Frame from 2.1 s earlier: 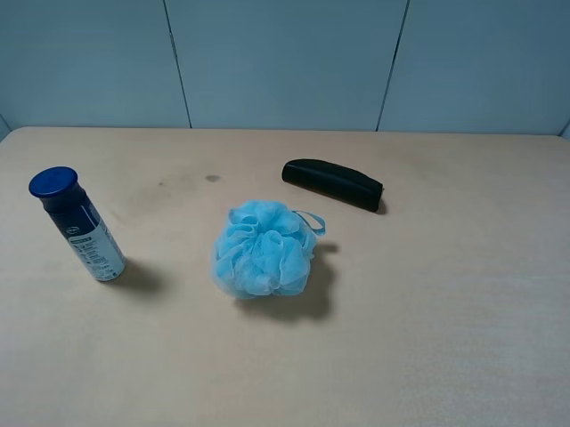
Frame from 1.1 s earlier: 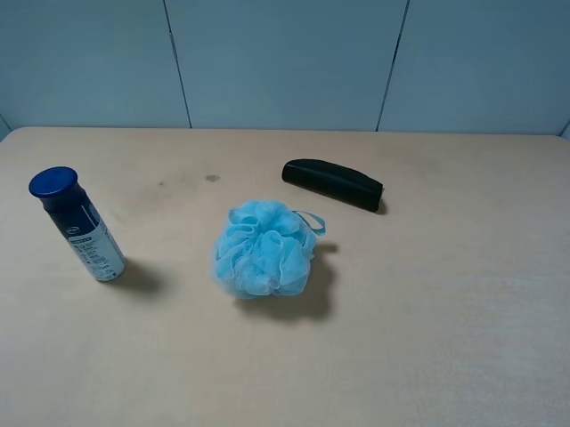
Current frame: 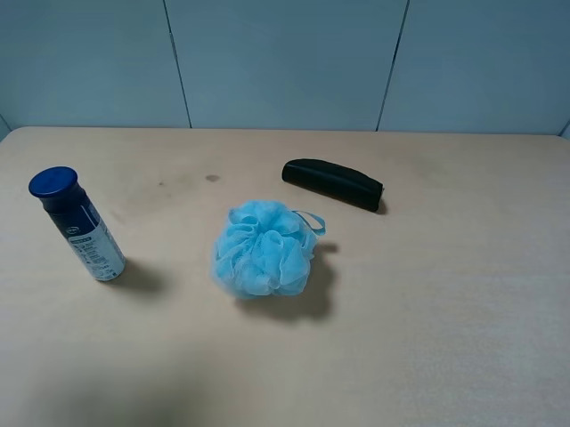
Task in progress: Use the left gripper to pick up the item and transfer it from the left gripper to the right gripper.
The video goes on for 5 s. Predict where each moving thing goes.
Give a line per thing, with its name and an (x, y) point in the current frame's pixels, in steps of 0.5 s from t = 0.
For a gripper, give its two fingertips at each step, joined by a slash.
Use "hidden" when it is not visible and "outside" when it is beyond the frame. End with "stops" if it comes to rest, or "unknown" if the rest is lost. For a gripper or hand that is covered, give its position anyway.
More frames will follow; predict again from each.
blue and white bottle: (78, 224) (78, 224) (78, 224) (78, 224) (78, 224) (78, 224) (77, 214) (78, 174) (112, 148) (177, 135) (242, 121)
left gripper: outside outside outside (18, 202)/(100, 217) (30, 208)/(108, 226) (49, 212)/(96, 221) (51, 201)/(91, 207) (46, 156)/(89, 160) (80, 130)/(121, 126) (144, 121)/(177, 106) (208, 112)/(234, 85)

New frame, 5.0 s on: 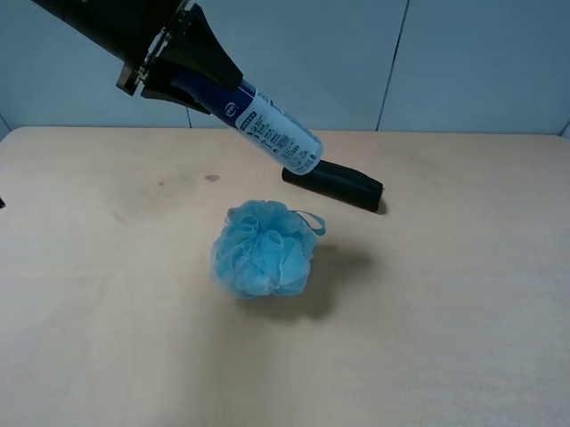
blue and white bottle: (247, 120) (265, 127) (265, 130) (265, 130) (265, 130) (265, 130) (265, 129) (265, 129) (268, 121) (269, 118) (268, 116)
left gripper: (213, 111)/(239, 84) (227, 120)/(252, 87) (228, 122)/(251, 89) (228, 122)/(251, 89) (228, 122)/(251, 89) (228, 122)/(251, 89) (228, 120)/(252, 88) (227, 119)/(252, 87) (227, 116)/(262, 66) (200, 82)/(244, 33) (100, 0)/(143, 9)
right gripper: outside outside (448, 165)/(465, 158) (327, 160)/(342, 152) (283, 173)/(294, 164) (289, 196)/(272, 182) (293, 201)/(275, 180) (296, 206)/(279, 178) (296, 206)/(279, 177) (294, 204)/(279, 175) (292, 203)/(278, 174)

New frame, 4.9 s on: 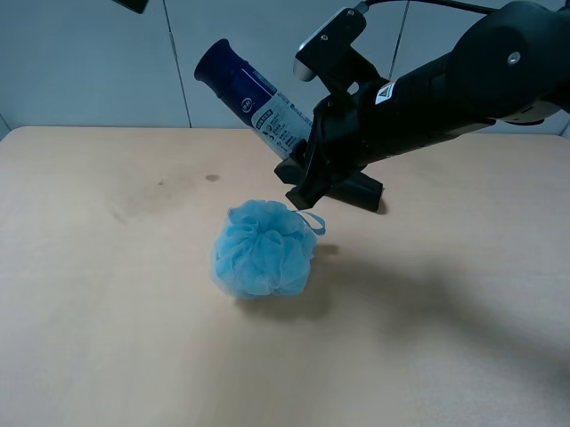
blue and white bottle: (268, 117) (268, 116) (268, 116) (268, 115) (268, 115) (269, 116) (288, 102) (380, 110) (465, 153) (479, 194) (466, 195)
right gripper: (292, 203)/(278, 174) (291, 202)/(277, 174) (291, 202)/(277, 174) (291, 202)/(277, 174) (290, 201)/(277, 174) (289, 201)/(277, 176) (294, 171)/(286, 152) (367, 161)/(363, 138) (444, 194)/(440, 169) (457, 231)/(452, 208) (445, 233)/(439, 210)

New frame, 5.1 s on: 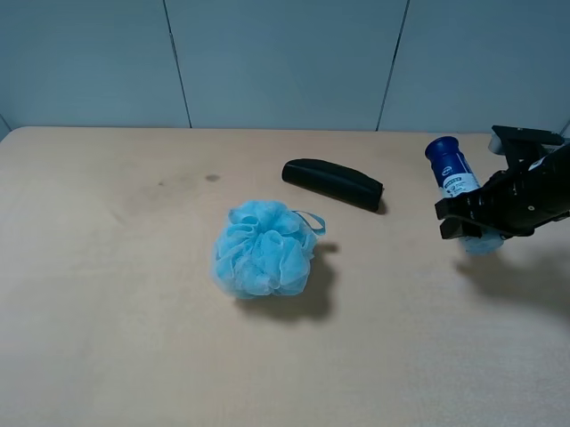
blue and white bottle: (464, 196) (457, 226) (452, 235) stops
right gripper: (443, 233)/(437, 211) (436, 258)/(441, 238) (423, 255)/(482, 251) (443, 220)/(511, 219) (506, 187)/(558, 184) (554, 189)/(568, 187) outside outside outside outside outside

